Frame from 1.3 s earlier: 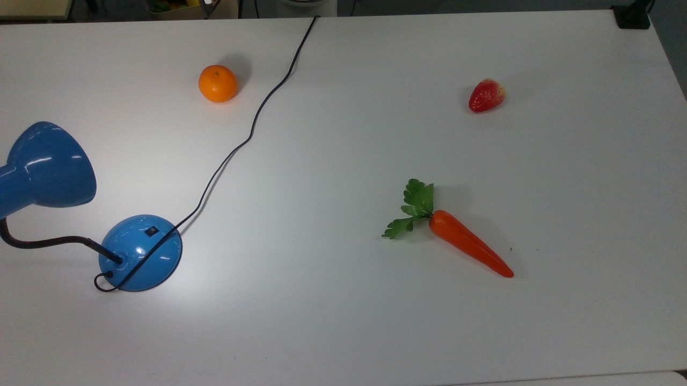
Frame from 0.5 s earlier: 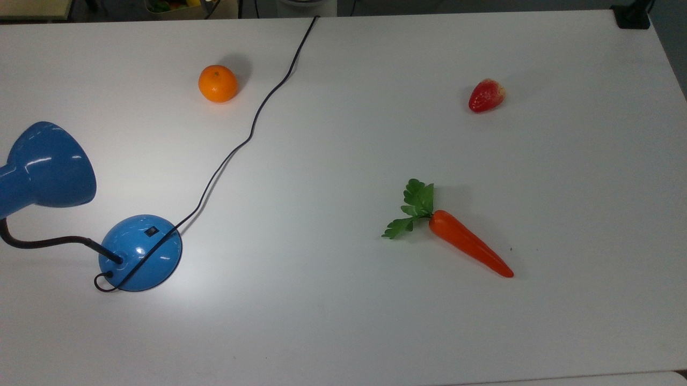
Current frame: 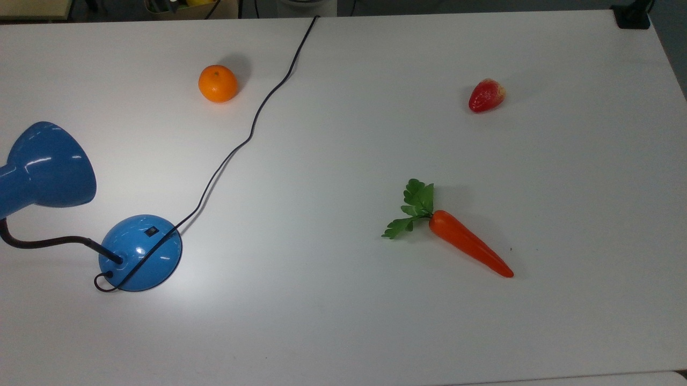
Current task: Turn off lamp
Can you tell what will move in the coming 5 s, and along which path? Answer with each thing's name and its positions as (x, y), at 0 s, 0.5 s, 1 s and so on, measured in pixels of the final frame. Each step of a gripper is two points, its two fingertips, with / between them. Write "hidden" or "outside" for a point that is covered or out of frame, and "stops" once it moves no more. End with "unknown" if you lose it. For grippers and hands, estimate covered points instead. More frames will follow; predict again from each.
gripper: (164, 13)/(176, 15) (143, 26)/(151, 28) (128, 54)/(135, 55) (136, 88)/(143, 90) (152, 115)/(158, 117) (164, 138)/(170, 140) (153, 160)/(159, 162) (157, 189)/(161, 191) (157, 206)/(158, 207) (159, 222)/(159, 222) (158, 226)/(158, 226)

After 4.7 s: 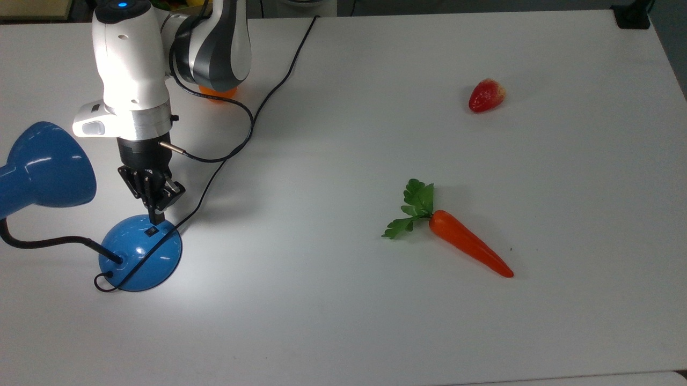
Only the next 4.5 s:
gripper: (158, 225)/(158, 225) (152, 226)/(152, 226) (152, 228)/(152, 228) (154, 230)/(154, 230) (157, 232)/(157, 232) (157, 232)/(157, 232) (173, 197)/(173, 197) (206, 139)/(210, 140) (201, 72)/(233, 78) (175, 12)/(224, 13)

